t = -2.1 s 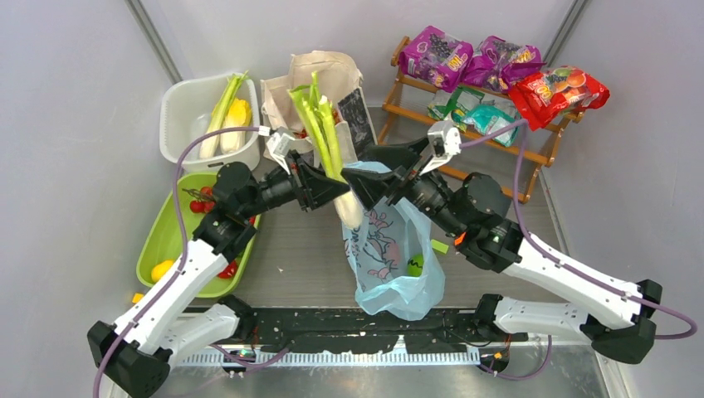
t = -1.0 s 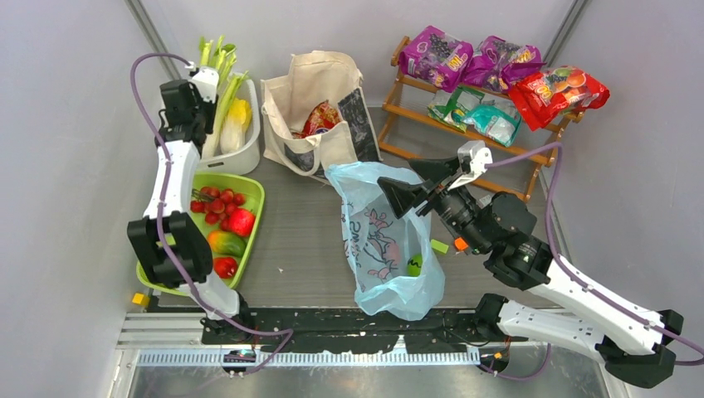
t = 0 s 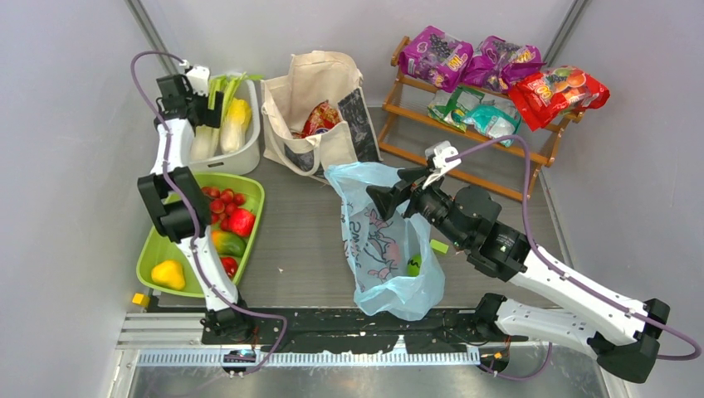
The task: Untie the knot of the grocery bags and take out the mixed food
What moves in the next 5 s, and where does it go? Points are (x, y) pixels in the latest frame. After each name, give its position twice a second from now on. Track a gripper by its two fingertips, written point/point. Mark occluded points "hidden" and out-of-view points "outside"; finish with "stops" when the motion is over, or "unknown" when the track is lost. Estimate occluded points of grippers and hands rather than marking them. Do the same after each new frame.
small green toy watermelon: (416, 266) (416, 266) (416, 266) (416, 266) hidden hidden (392, 242) (396, 231) (404, 211) (327, 182) (252, 187)
light blue plastic bag: (389, 240) (389, 240) (389, 240) (392, 240) (402, 244) (405, 245) (401, 239) (396, 234) stops
robot's left gripper: (188, 110)/(219, 116) (222, 97)/(255, 101) (257, 155)/(290, 161) (306, 215)/(329, 220) (351, 227)/(371, 233) (365, 235)/(368, 236) (357, 227)/(358, 227) (354, 227)/(355, 227) (340, 208)/(363, 223) (210, 209)/(248, 206) (158, 235)/(197, 214)
robot's right gripper: (368, 188)/(397, 171) (381, 195)/(409, 178) (362, 231)/(379, 214) (377, 256)/(402, 244) (401, 274)/(434, 265) (407, 282)/(439, 277) (381, 257)/(407, 249) (378, 230)/(403, 220) (380, 231)/(398, 211) (295, 203)/(315, 178) (246, 210)/(265, 188)

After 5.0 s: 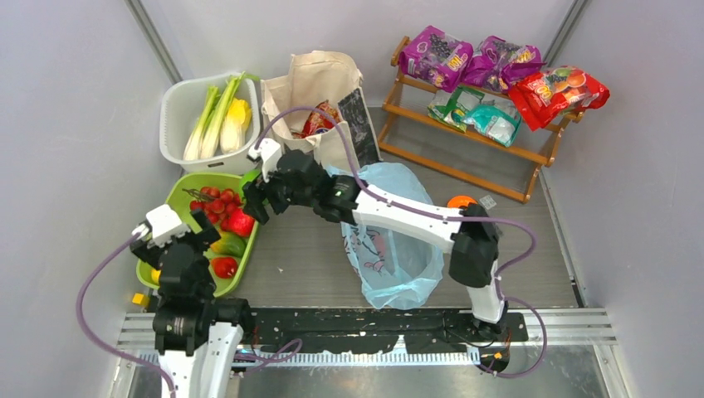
small green toy watermelon: (254, 185) (232, 210) (220, 235) (224, 231) (232, 232) (265, 221) (344, 258) (358, 272) (351, 269) (337, 265) (325, 260)
robot's left gripper: (157, 235)/(196, 214) (140, 234)/(180, 209) (147, 231)/(187, 208) (150, 231)/(190, 209) (157, 234)/(194, 212) (201, 231)/(234, 218) (201, 231)/(235, 218) (200, 234)/(236, 221) (204, 234)/(239, 221) (209, 235)/(243, 223) (213, 234)/(247, 223)
robot's right gripper: (246, 210)/(265, 189) (214, 222)/(228, 200) (213, 256)/(224, 229) (218, 253)/(227, 224) (231, 261)/(235, 231) (230, 237)/(233, 202) (234, 235)/(242, 202) (309, 249)/(330, 223) (344, 280)/(364, 254) (335, 276)/(354, 250) (321, 268)/(335, 247)

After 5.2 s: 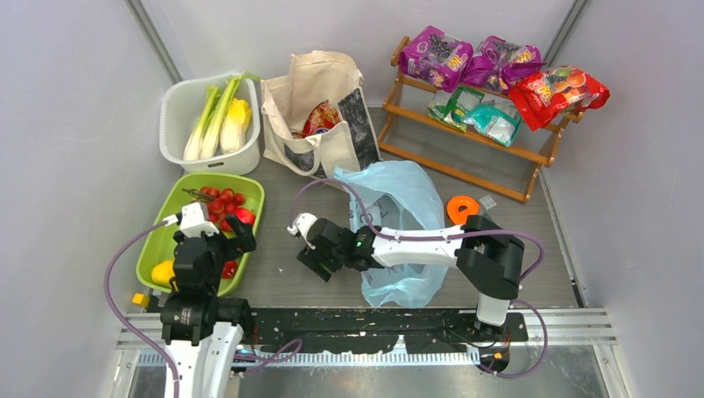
small green toy watermelon: (321, 258) (251, 227) (223, 238) (222, 270) (223, 272) (227, 263) stops
light blue plastic bag: (399, 232) (398, 232) (396, 232) (395, 232) (400, 232) (420, 230) (433, 225) (427, 216) (455, 184) (454, 196) (447, 198)
robot's left gripper: (215, 234)/(249, 223) (184, 235)/(219, 218) (166, 251)/(200, 229) (166, 251)/(200, 229) (201, 234)/(235, 219) (214, 225)/(249, 216) (219, 223)/(253, 215) (223, 225)/(256, 218) (230, 166)/(265, 167) (257, 113)/(295, 117) (259, 120)/(289, 116)
robot's right gripper: (319, 268)/(332, 247) (262, 238)/(277, 214) (223, 255)/(236, 227) (236, 257)/(248, 229) (294, 243)/(314, 214) (396, 253)/(424, 238) (416, 233)/(446, 222) (420, 214)/(421, 214) (454, 179)/(455, 179) (443, 204)/(480, 195) (447, 207)/(483, 196)

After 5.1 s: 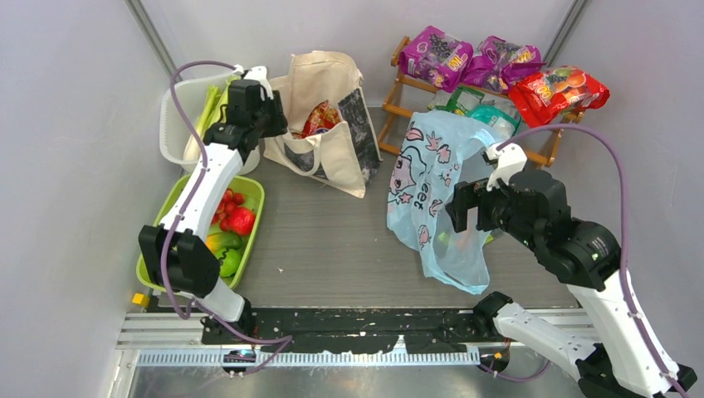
small green toy watermelon: (227, 263) (222, 268) (218, 274) stops
light blue plastic bag: (445, 198) (446, 199) (451, 205) (460, 214) (456, 207) (445, 199) (435, 200) (424, 201) (419, 193) (427, 221) (431, 228)
beige canvas tote bag: (322, 121) (330, 161) (336, 211) (340, 227) (339, 234) (337, 234) (337, 225) (336, 203) (333, 187) (330, 218) (329, 227)
red snack packet: (321, 120) (323, 159) (328, 204) (335, 223) (330, 230) (330, 228) (331, 222) (334, 204) (340, 187) (339, 217) (335, 226)
orange snack packet: hidden hidden hidden hidden (308, 245) (306, 240) (305, 231) (306, 203) (315, 173) (327, 191) (326, 195)
robot's left gripper: (275, 122)/(287, 121) (311, 155)/(312, 155) (318, 211)/(318, 211) (304, 230)/(304, 231) (296, 240)/(297, 241) (297, 232)/(297, 233) (294, 234)/(295, 235) (285, 169)/(285, 169) (318, 152)/(318, 153) (337, 173)/(337, 173) (336, 166)/(337, 166)
robot's right gripper: (447, 206)/(483, 195) (432, 179)/(466, 164) (406, 161)/(438, 143) (371, 165)/(398, 146) (344, 181)/(360, 163) (343, 159)/(363, 133) (342, 178)/(351, 158) (359, 150)/(359, 150) (371, 223)/(375, 221) (394, 213)/(421, 189) (324, 241)/(337, 204)

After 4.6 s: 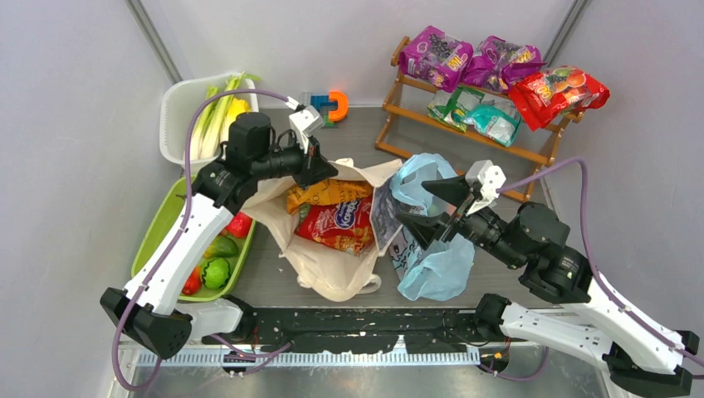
light blue plastic bag: (430, 228) (431, 228) (433, 229) (435, 229) (435, 229) (432, 220) (425, 206) (423, 200) stops
beige canvas tote bag: (328, 225) (330, 227) (333, 227) (342, 217) (343, 217) (346, 221) (345, 214) (343, 207) (344, 201) (341, 198) (337, 198)
red snack packet: (337, 223) (334, 227) (333, 228) (337, 221) (337, 223) (342, 227) (345, 221) (346, 215) (346, 210) (341, 202) (337, 200)
orange snack packet: (328, 195) (325, 195) (325, 193) (334, 188) (331, 190) (331, 195) (332, 194) (339, 194) (378, 190) (468, 173) (480, 171)
robot's left gripper: (337, 169)/(338, 170) (337, 166)/(337, 166) (320, 148)/(342, 163) (278, 149)/(311, 169) (292, 168)/(294, 170) (309, 190)/(310, 192) (310, 191)/(312, 193) (301, 184)/(303, 186) (289, 176)/(291, 177) (274, 171)/(277, 172) (271, 172)/(273, 173)
robot's right gripper: (393, 213)/(417, 183) (314, 245)/(327, 209) (345, 224)/(368, 197) (352, 233)/(377, 209) (354, 231)/(380, 209) (341, 197)/(365, 174) (339, 194)/(355, 171) (344, 186)/(345, 186) (404, 173)/(404, 173) (493, 136)/(494, 136) (523, 149)/(524, 149)

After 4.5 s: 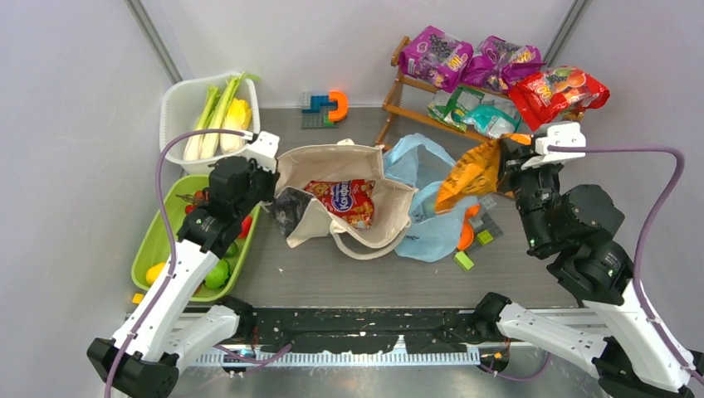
light blue plastic bag: (428, 199) (425, 199) (421, 198) (418, 198) (410, 197) stops
beige canvas tote bag: (341, 198) (336, 198) (332, 197) (327, 197) stops
red snack packet: (341, 201) (336, 200) (332, 198) stops
orange snack packet: (476, 171) (480, 170) (484, 169) (488, 168) (480, 181) (481, 177) (479, 181) (476, 183) (475, 185) (474, 186) (480, 193)
robot's left gripper: (274, 171)/(276, 172) (270, 172)/(272, 173) (244, 170)/(247, 170) (244, 171)/(247, 171) (248, 170)/(251, 171) (249, 170)/(252, 171) (252, 171)/(255, 171) stops
robot's right gripper: (499, 136)/(500, 136) (526, 148)/(527, 148) (540, 147)/(541, 147) (515, 154)/(516, 154) (507, 169)/(507, 169) (516, 159)/(516, 159) (491, 170)/(521, 188) (477, 187)/(510, 197) (484, 191)/(516, 199) (470, 184)/(499, 189) (491, 196)/(492, 196)

